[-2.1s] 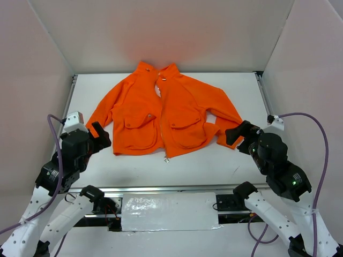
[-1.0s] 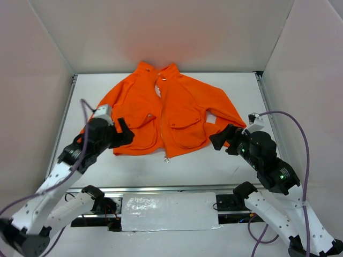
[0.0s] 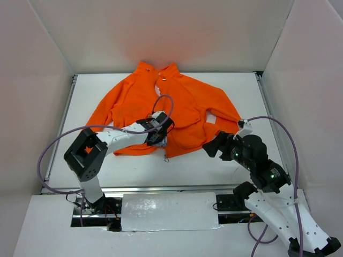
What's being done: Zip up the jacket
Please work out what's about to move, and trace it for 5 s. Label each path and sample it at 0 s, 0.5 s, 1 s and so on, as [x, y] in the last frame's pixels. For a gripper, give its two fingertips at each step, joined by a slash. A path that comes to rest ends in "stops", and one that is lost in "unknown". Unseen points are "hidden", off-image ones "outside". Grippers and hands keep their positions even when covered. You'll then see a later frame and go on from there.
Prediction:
robot's left gripper: [154, 144]/[162, 144] [158, 146]/[158, 146] [153, 144]/[153, 144] [152, 148]/[152, 148] [156, 147]/[156, 147] [155, 150]/[163, 148] [158, 152]/[166, 150] [156, 154]/[163, 154] [156, 152]/[161, 151] [157, 152]/[163, 152] [160, 152]/[161, 152]
robot's right gripper: [203, 145]/[217, 147] [202, 146]/[216, 147] [196, 146]/[209, 147] [167, 148]/[177, 150] [154, 141]/[158, 142] [156, 141]/[156, 141] [158, 144]/[158, 144] [158, 144]/[158, 144] [157, 146]/[157, 146] stops

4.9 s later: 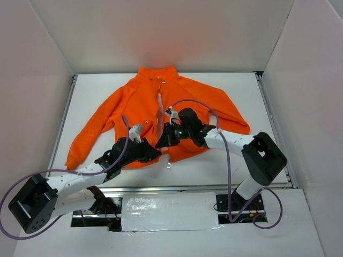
robot's left gripper: [159, 152]/[161, 152] [159, 153]/[160, 153] [161, 154]/[161, 155] [160, 154]/[162, 154] [159, 153]/[161, 154] [161, 154]/[161, 154] [156, 155]/[156, 155] [144, 153]/[144, 153] [140, 156]/[140, 156] stops
robot's right gripper: [156, 147]/[156, 147] [155, 148]/[156, 147] [158, 152]/[160, 151] [159, 151]/[159, 151] [159, 151]/[159, 151] [160, 151]/[160, 151] [167, 146]/[174, 145] [175, 156]/[182, 154] [177, 161]/[184, 157] [175, 161]/[182, 157] [173, 161]/[179, 157]

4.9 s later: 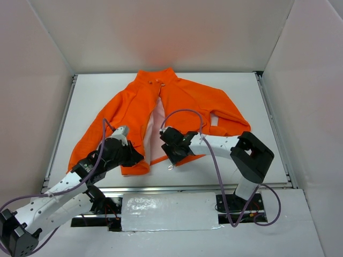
robot's left gripper: [142, 156]/[142, 156] [143, 157]/[143, 157] [143, 157]/[143, 157] [144, 158]/[144, 158] [143, 157]/[143, 157] [142, 157]/[142, 157] [147, 152]/[147, 152] [157, 143]/[157, 143] [162, 147]/[162, 147] [151, 144]/[151, 144] [143, 143]/[143, 143]
robot's right gripper: [173, 162]/[180, 157] [173, 158]/[179, 155] [175, 159]/[182, 157] [177, 161]/[184, 159] [176, 162]/[181, 160] [171, 160]/[171, 160] [172, 159]/[172, 159] [172, 155]/[172, 155] [170, 153]/[170, 153] [168, 134]/[168, 134] [173, 148]/[173, 148]

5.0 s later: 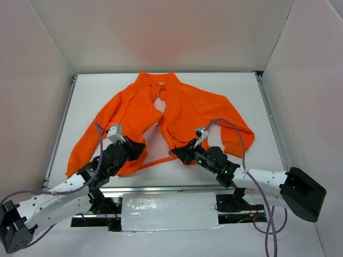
robot's left gripper: [143, 144]/[143, 144] [152, 146]/[152, 146] [154, 145]/[154, 145] [156, 150]/[156, 150] stops
robot's right gripper: [173, 149]/[173, 149] [171, 149]/[171, 149] [169, 154]/[169, 154] [168, 153]/[168, 153] stops

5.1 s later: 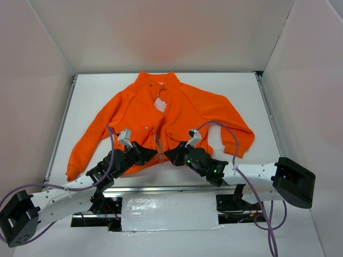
robot's left gripper: [156, 150]/[156, 150] [157, 151]/[157, 151] [157, 151]/[157, 151] [158, 151]/[158, 151] [158, 153]/[158, 153] [162, 155]/[162, 155] [161, 158]/[161, 158] [160, 165]/[160, 165] stops
robot's right gripper: [165, 152]/[165, 152] [166, 152]/[166, 152] [166, 152]/[166, 152] [166, 151]/[166, 151] [167, 152]/[167, 152] [166, 153]/[166, 153] [168, 154]/[168, 154] [167, 160]/[167, 160] [163, 161]/[165, 161] [160, 162]/[170, 160] [164, 174]/[172, 172]

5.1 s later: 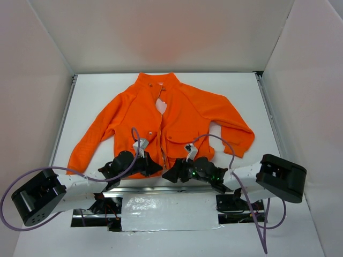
robot's right gripper: [163, 175]/[171, 173] [158, 176]/[165, 174] [157, 172]/[164, 171] stops

